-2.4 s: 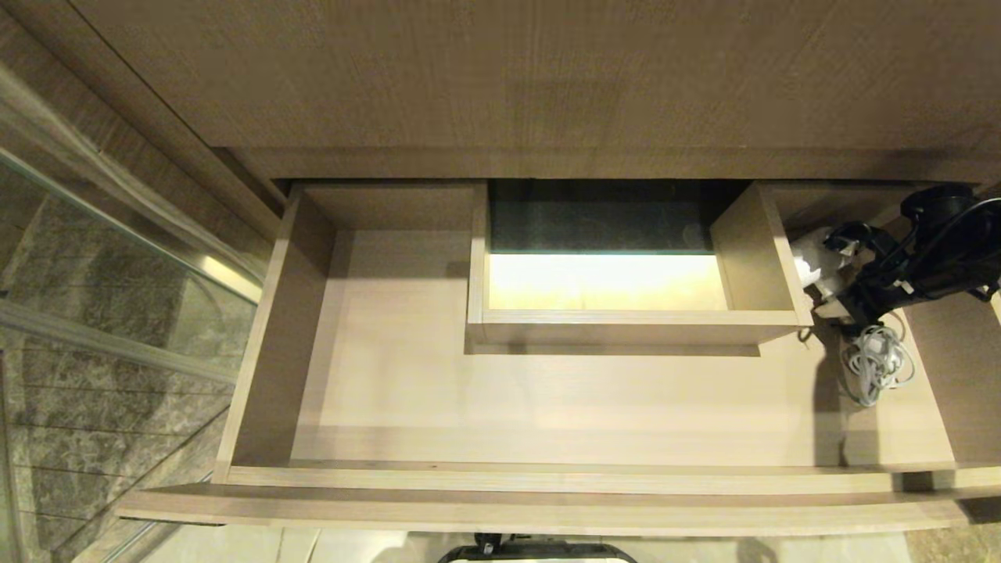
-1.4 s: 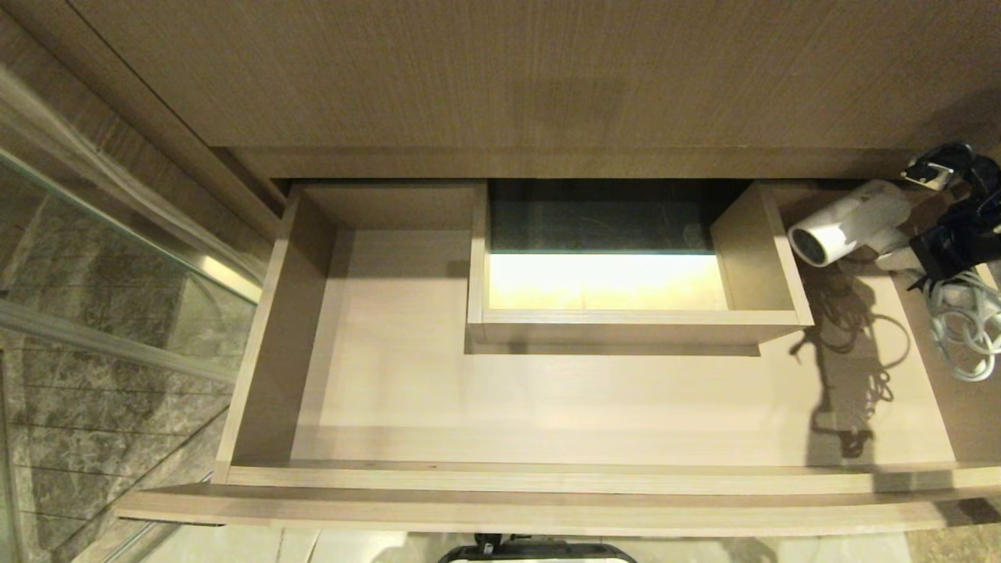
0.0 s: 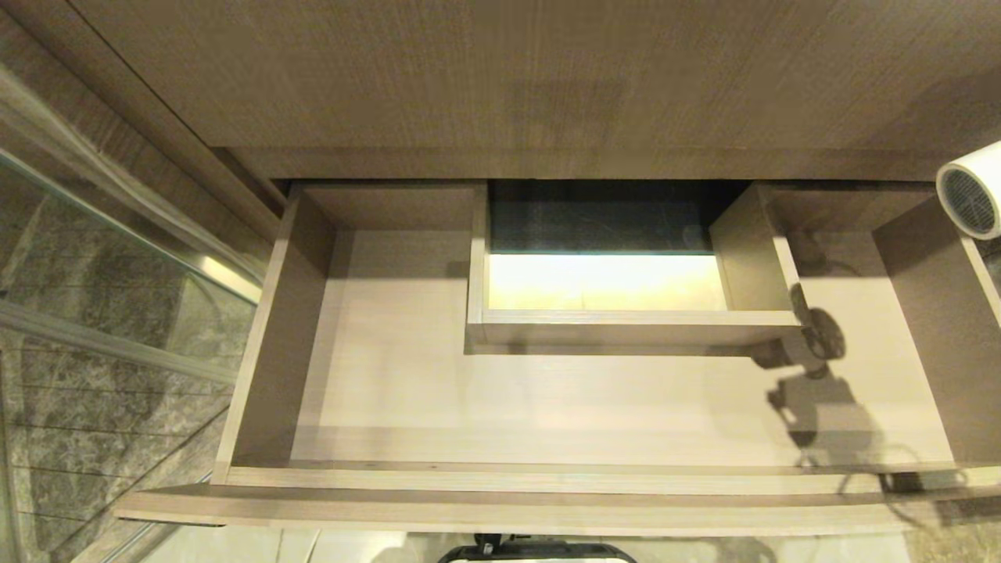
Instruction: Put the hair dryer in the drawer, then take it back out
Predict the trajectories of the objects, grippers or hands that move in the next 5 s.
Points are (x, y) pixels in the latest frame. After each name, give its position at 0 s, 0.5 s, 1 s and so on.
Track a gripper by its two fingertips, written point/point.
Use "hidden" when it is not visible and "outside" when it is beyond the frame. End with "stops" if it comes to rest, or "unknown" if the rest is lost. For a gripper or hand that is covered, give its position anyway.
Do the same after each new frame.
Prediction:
white hair dryer: (985, 194) (987, 195) (990, 196) (991, 197) (987, 200) (987, 200) (988, 201) (989, 201) (990, 202) (988, 177) (987, 142)
light wooden drawer: (607, 369) (606, 373) (605, 377) (604, 381) (601, 388) (596, 397) (595, 409) (595, 421) (594, 433) (596, 470) (594, 498)

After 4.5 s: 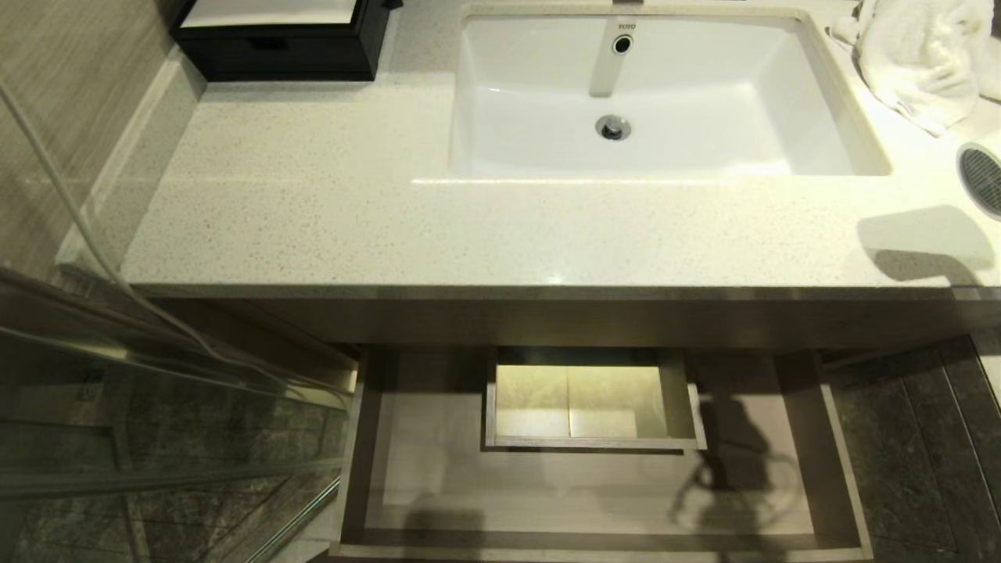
white hair dryer: (988, 180) (988, 142) (973, 138) (959, 173) (958, 176) (957, 179) (951, 183) (949, 183) (938, 161) (915, 120) (890, 80)
light wooden drawer: (596, 468) (594, 498) (594, 502) (594, 502) (594, 502) (594, 502) (594, 502) (594, 502) (595, 487) (594, 455) (591, 416)
robot's right gripper: outside outside outside (991, 230)/outside (971, 235)/outside outside outside outside outside outside outside

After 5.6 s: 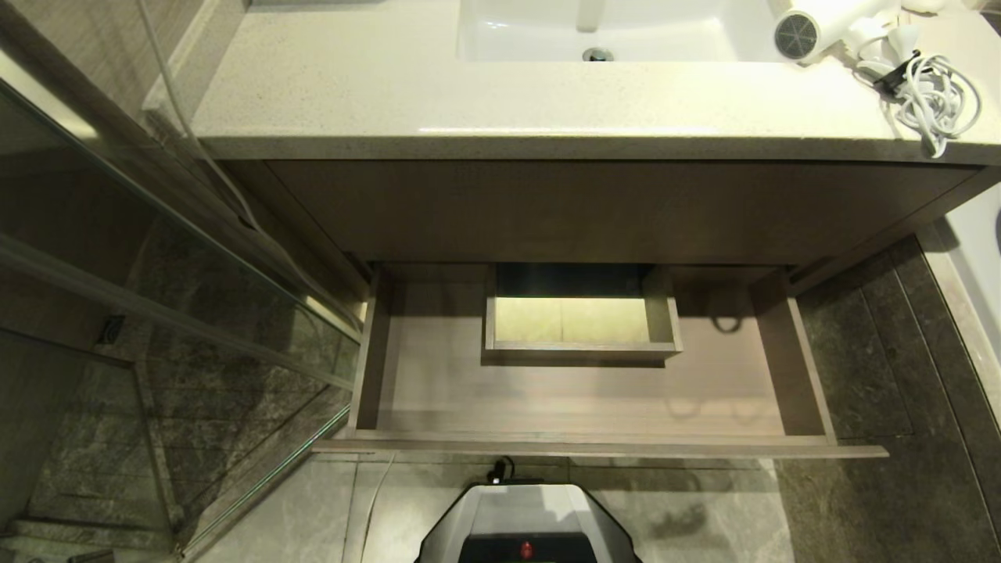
white hair dryer: (859, 31) (889, 25) (915, 19) hidden hidden hidden hidden hidden hidden hidden hidden
light wooden drawer: (586, 371) (589, 355) (592, 340) (597, 335) (602, 330) (611, 342) (618, 358) (623, 369) stops

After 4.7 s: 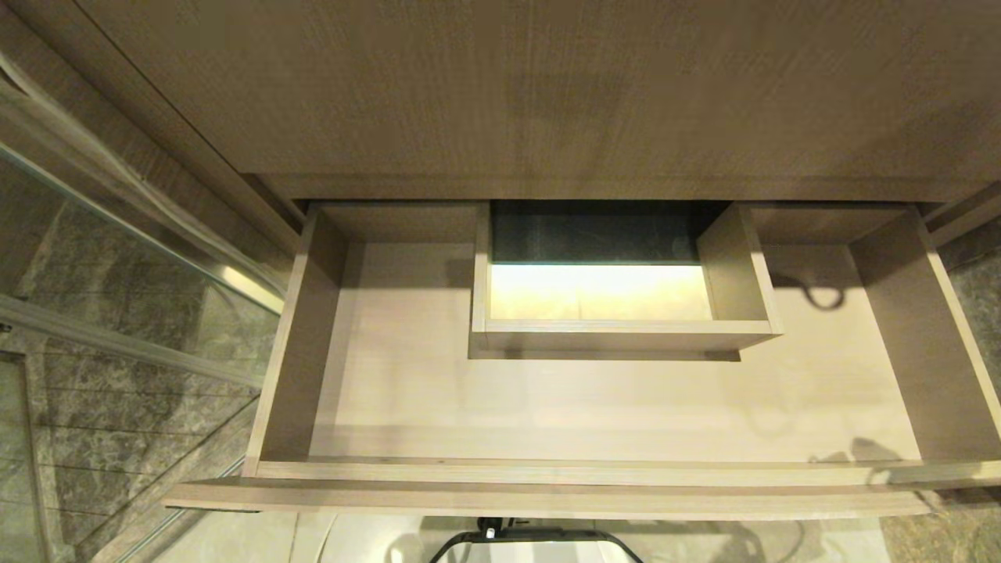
light wooden drawer: (623, 369) (623, 369) (623, 369) (622, 365) (620, 311) (616, 258) (613, 232) (613, 226) stops
robot's right gripper: outside outside outside outside (981, 437)/(983, 436) (945, 325)/(946, 324) (953, 311)/(954, 310) (970, 317)/(972, 316) outside outside outside

